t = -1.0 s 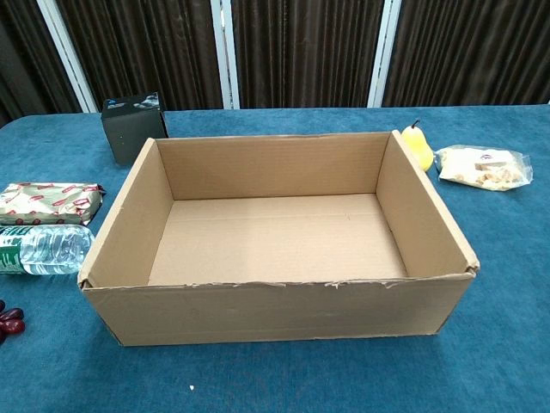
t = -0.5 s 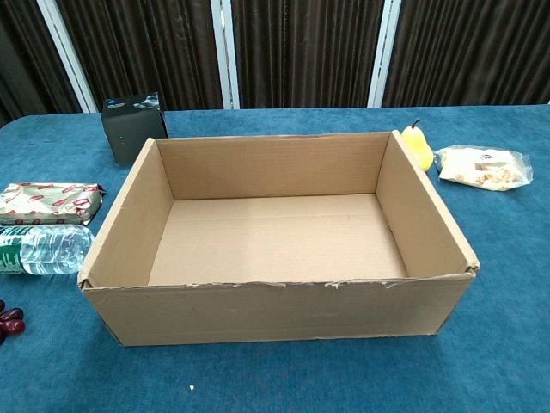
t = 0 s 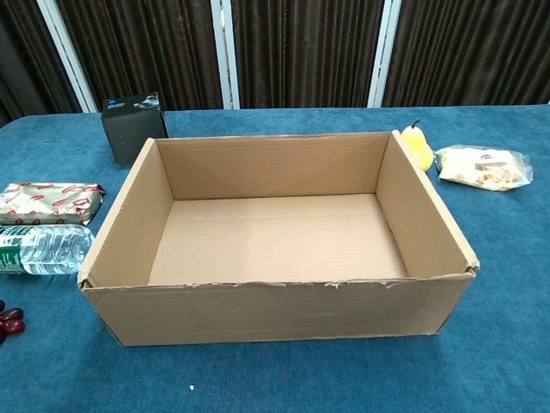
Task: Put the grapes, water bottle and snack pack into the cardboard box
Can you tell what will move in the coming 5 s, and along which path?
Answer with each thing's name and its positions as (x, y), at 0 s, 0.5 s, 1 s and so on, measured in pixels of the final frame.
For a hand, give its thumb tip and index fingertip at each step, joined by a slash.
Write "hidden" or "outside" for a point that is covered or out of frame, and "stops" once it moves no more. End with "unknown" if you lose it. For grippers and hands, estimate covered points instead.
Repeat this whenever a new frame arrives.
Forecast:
bunch of dark red grapes: (8, 322) (6, 319) (12, 273) (65, 217) (181, 200) (214, 249) (217, 262) stops
clear water bottle with green label: (36, 250) (36, 250) (36, 250) (36, 250) (36, 250) (36, 250) (36, 250) (36, 250) (36, 238) (36, 209) (24, 74)
five-fingered robot hand: outside outside outside outside (175, 204)/(200, 155) (128, 221)/(186, 123) outside outside (5, 257)/(33, 202) (18, 243)/(29, 185) (8, 137)/(4, 56)

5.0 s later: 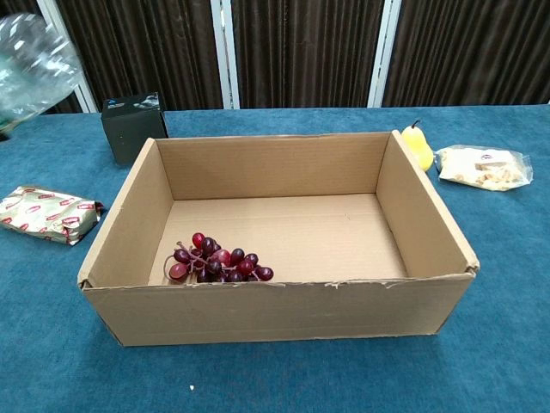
clear water bottle with green label: (24, 74) (215, 85) (294, 193) (337, 246) stops
gold and red snack pack: (48, 214) (48, 214) (48, 214) (48, 214) (48, 214) (48, 214) (48, 214) (48, 212) (38, 191) (33, 128) (128, 113)
five-fingered robot hand: (8, 137)/(4, 56) (221, 131)/(223, 47) (266, 210)/(288, 127) (221, 209)/(272, 78) outside (0, 225)/(5, 156) (14, 230)/(39, 158) (44, 234)/(67, 172) (46, 207)/(46, 170) (38, 146)/(30, 99) (150, 129)/(149, 75)

